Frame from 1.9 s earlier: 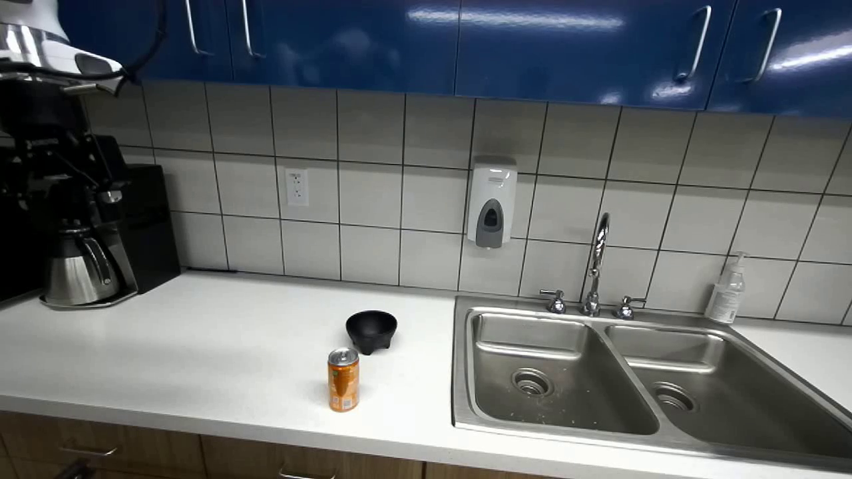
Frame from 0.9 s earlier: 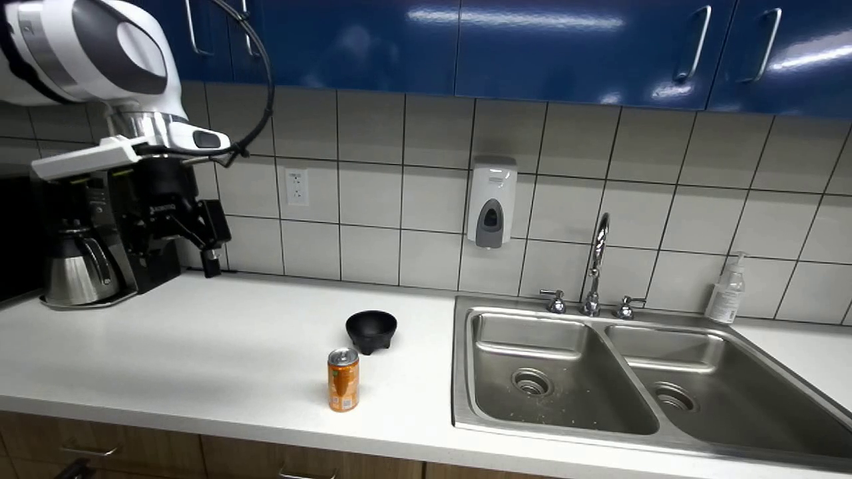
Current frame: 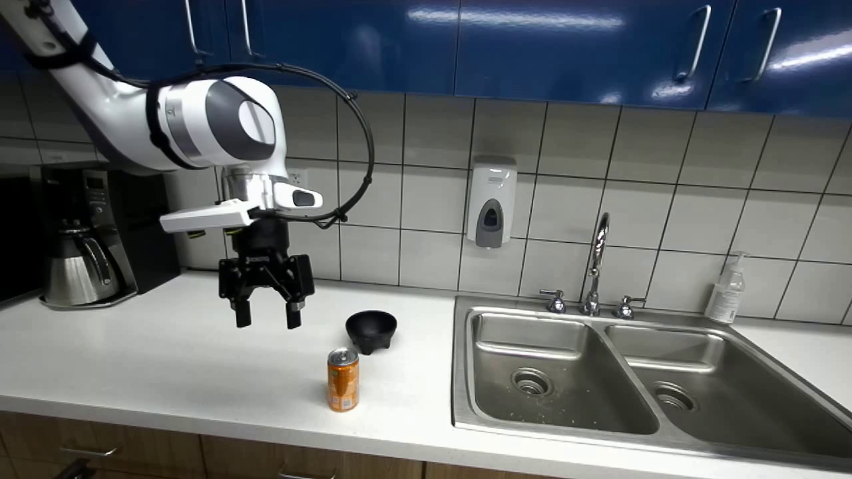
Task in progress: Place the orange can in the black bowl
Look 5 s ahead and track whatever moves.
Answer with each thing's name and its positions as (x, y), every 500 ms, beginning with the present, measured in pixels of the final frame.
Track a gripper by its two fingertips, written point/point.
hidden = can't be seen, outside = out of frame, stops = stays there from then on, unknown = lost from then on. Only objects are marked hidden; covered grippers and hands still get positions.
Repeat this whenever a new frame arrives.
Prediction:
gripper: (294, 326)/(245, 326) (340, 337)/(291, 339) (358, 344)/(311, 347) (364, 349)/(319, 352) (365, 351)/(320, 354) (365, 351)/(320, 354) (365, 355)/(321, 358) (370, 361)/(326, 365) (370, 363)/(325, 367) (366, 369)/(321, 374) (358, 377)/(327, 380)

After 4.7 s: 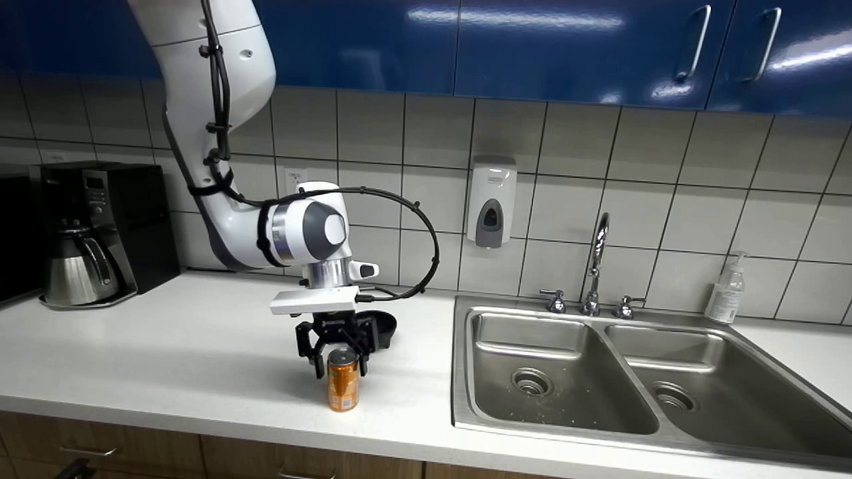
orange can: (343, 379) (342, 378) (353, 349) (364, 319) (362, 305) (365, 307) (373, 314) (376, 320) stops
gripper: (364, 373)/(321, 377) (358, 377)/(327, 379) (372, 350)/(343, 349) (380, 319)/(353, 317) (376, 307)/(350, 304) (377, 309)/(353, 307) (384, 317)/(361, 315) (390, 322)/(366, 320) (395, 317)/(362, 315) (399, 307)/(364, 305) (383, 313)/(345, 309)

